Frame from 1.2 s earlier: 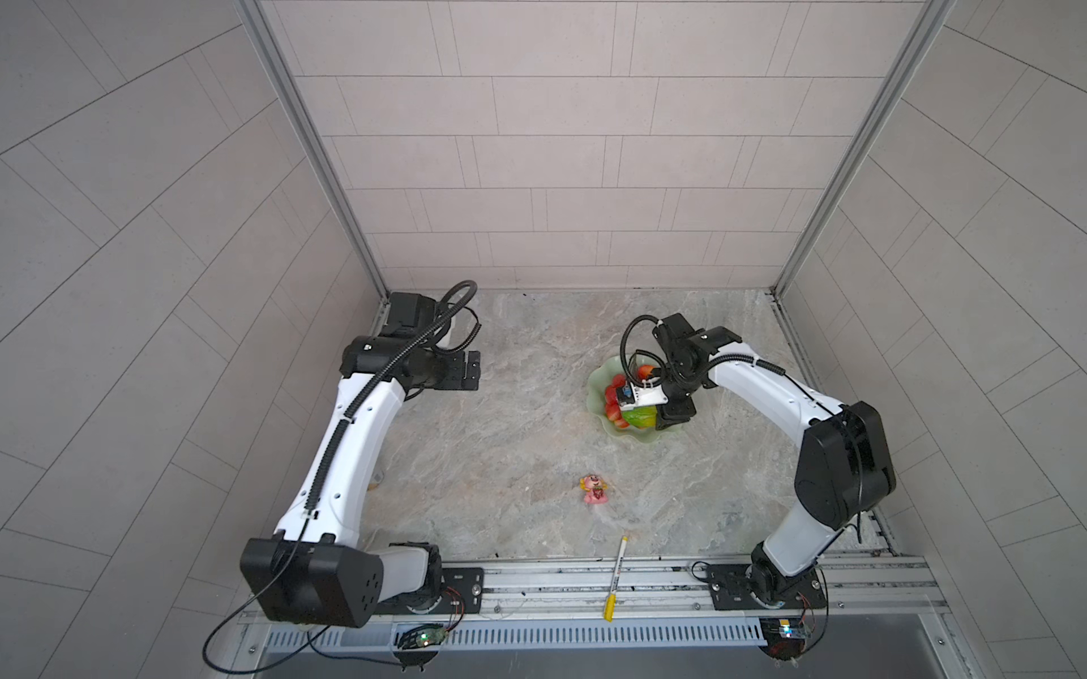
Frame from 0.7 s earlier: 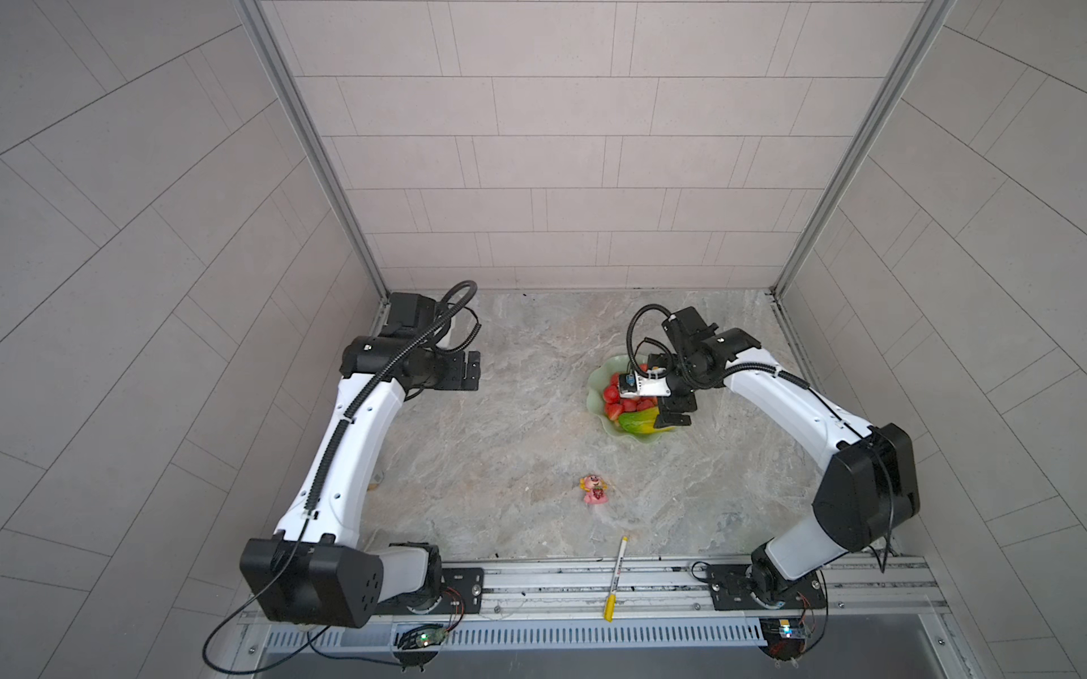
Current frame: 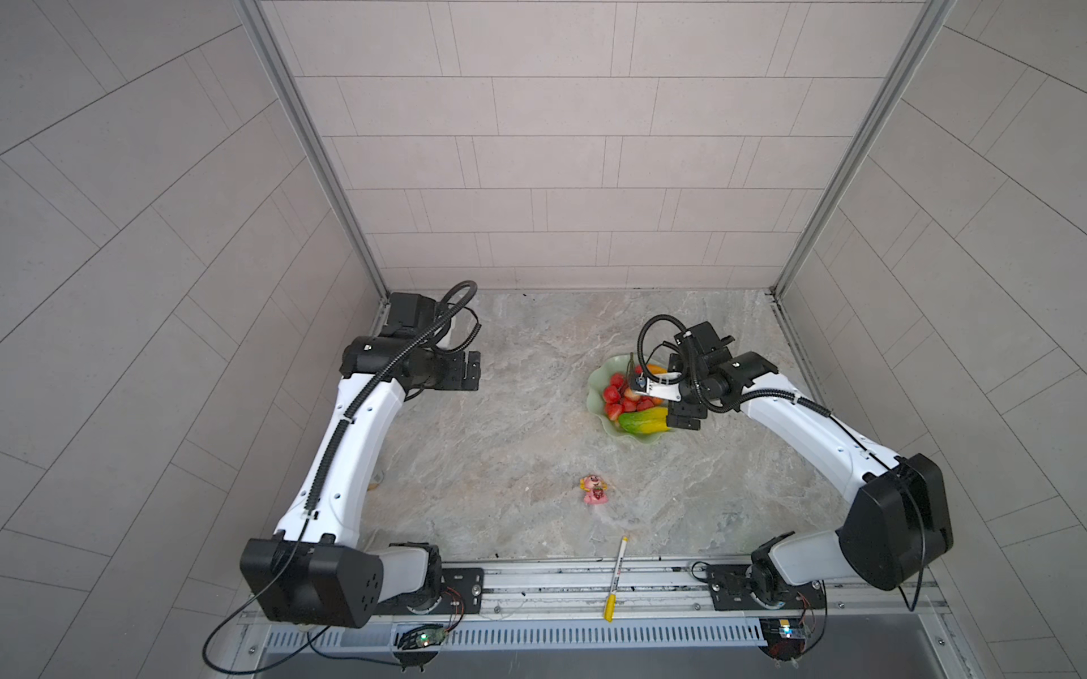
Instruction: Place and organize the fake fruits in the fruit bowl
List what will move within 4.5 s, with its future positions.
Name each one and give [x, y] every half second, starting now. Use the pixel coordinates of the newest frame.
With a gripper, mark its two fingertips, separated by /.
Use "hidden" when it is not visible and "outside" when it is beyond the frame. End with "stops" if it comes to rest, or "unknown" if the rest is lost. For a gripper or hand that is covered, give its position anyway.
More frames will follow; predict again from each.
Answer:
left gripper: [431, 323]/[438, 323] [431, 323]/[438, 323] [431, 323]/[438, 323] [428, 319]/[434, 319] [420, 319]/[426, 319] [421, 341]/[428, 341] [434, 354]/[441, 354] stops
right gripper: [630, 385]/[634, 375] [627, 380]/[631, 372] [626, 378]/[631, 369] [700, 359]/[705, 354] [779, 342]/[784, 342] [748, 349]/[753, 349] [734, 347]/[739, 347] stops

